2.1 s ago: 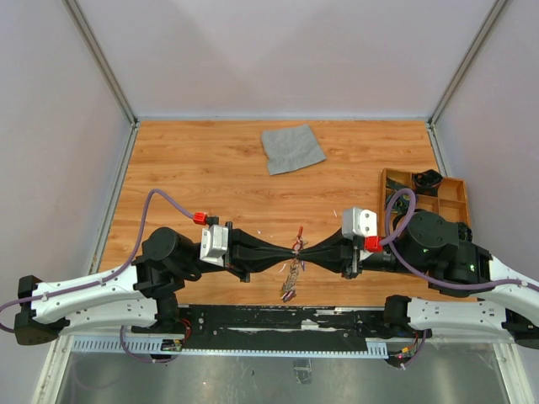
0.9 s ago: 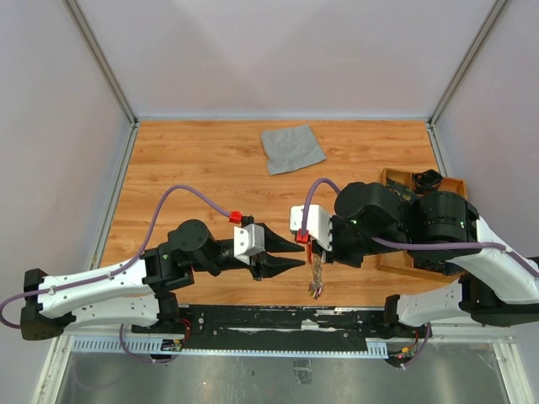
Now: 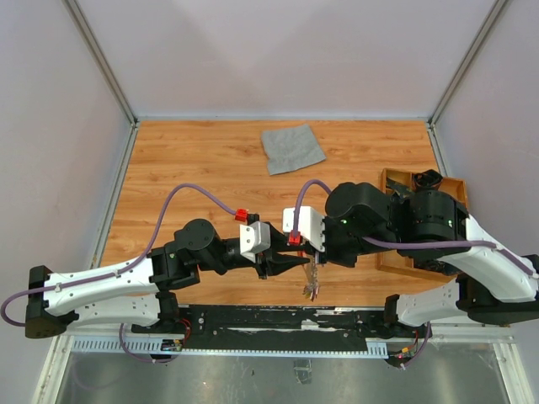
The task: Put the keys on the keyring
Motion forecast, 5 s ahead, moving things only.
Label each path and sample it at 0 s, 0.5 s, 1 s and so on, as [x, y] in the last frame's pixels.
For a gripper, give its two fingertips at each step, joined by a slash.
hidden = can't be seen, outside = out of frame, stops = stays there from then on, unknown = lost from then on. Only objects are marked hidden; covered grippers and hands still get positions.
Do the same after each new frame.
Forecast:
red-handled keyring with keys: [310, 265] [303, 263] [300, 262] [300, 260] [299, 259] [298, 259] [298, 259] [296, 259] stops
robot's left gripper: [309, 249]/[310, 259] [310, 254]/[310, 254] [303, 250]/[303, 250] [300, 247]/[300, 247] stops
robot's right gripper: [315, 254]/[315, 253] [312, 255]/[312, 254] [313, 255]/[316, 244] [306, 243]/[309, 235] [302, 247]/[305, 240] [303, 250]/[305, 244] [302, 248]/[302, 247] [305, 247]/[305, 247] [304, 249]/[304, 249] [307, 248]/[309, 242] [307, 251]/[308, 245]

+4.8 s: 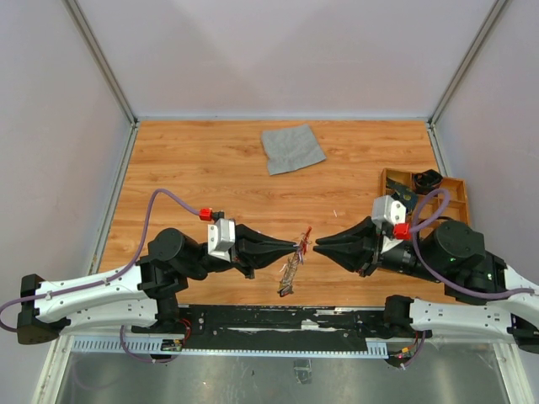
red-handled keyring with keys: [294, 261] [294, 263] [295, 263] [293, 266] [299, 265] [312, 262] [314, 265] [310, 265] [308, 262] [303, 263] [298, 260]
robot's left gripper: [296, 247]/[296, 247] [297, 249]/[297, 249] [297, 250]/[297, 250] [296, 250]/[296, 250] [296, 248]/[297, 256] [301, 246]/[302, 258] [308, 246]/[310, 260] [309, 246]/[311, 258] [310, 250]/[310, 255] [307, 252]/[307, 252] [297, 248]/[297, 248]
robot's right gripper: [312, 246]/[313, 241] [303, 254]/[304, 247] [298, 255]/[298, 249] [295, 254]/[295, 253] [302, 251]/[302, 250] [317, 253]/[317, 252] [321, 255]/[321, 255] [317, 254]/[317, 254] [313, 253]/[313, 252] [314, 255]/[315, 246] [319, 250]/[323, 239]

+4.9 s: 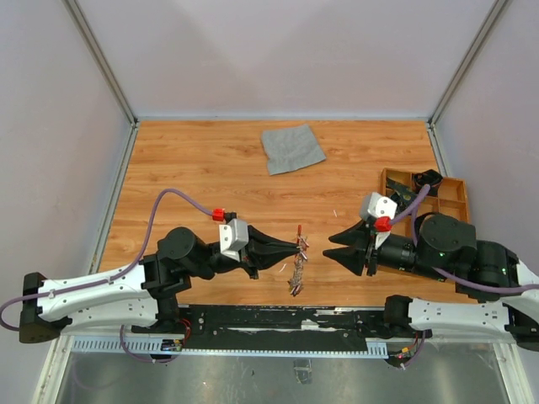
red-handled keyring with keys: [298, 260] [294, 258] [290, 258] [289, 258] [291, 258] [290, 257] [287, 259] [287, 260] [287, 261] [292, 259] [293, 259]
robot's right gripper: [322, 250]/[326, 238] [296, 261]/[299, 246] [291, 265]/[294, 250] [297, 255]/[298, 252] [299, 253]/[300, 250] [296, 254]/[297, 250] [290, 257]/[292, 249] [290, 255]/[291, 253] [297, 253]/[298, 252] [301, 253]/[301, 252] [303, 250]/[303, 249]

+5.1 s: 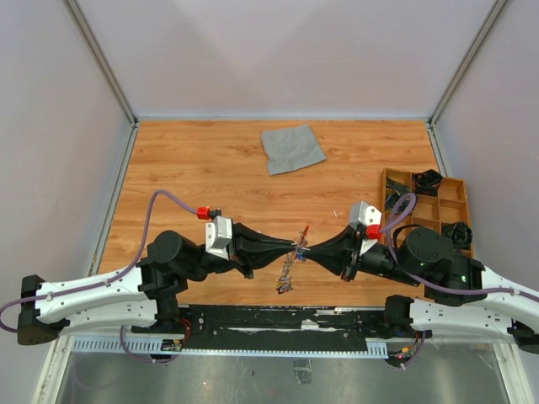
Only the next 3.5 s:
red-handled keyring with keys: [292, 259] [291, 262] [293, 257] [278, 243] [254, 233] [244, 234] [247, 238] [250, 237]
robot's left gripper: [295, 245]/[295, 245] [297, 246]/[297, 246] [296, 245]/[296, 245] [284, 230]/[284, 230] [249, 210]/[249, 210] [239, 212]/[239, 212] [258, 202]/[267, 206] [225, 179]/[253, 189]
robot's right gripper: [302, 250]/[303, 249] [304, 250]/[304, 249] [309, 255]/[314, 242] [308, 243]/[329, 216] [326, 225]/[354, 216] [328, 236]/[354, 228] [331, 246]/[355, 238] [347, 237]/[375, 228]

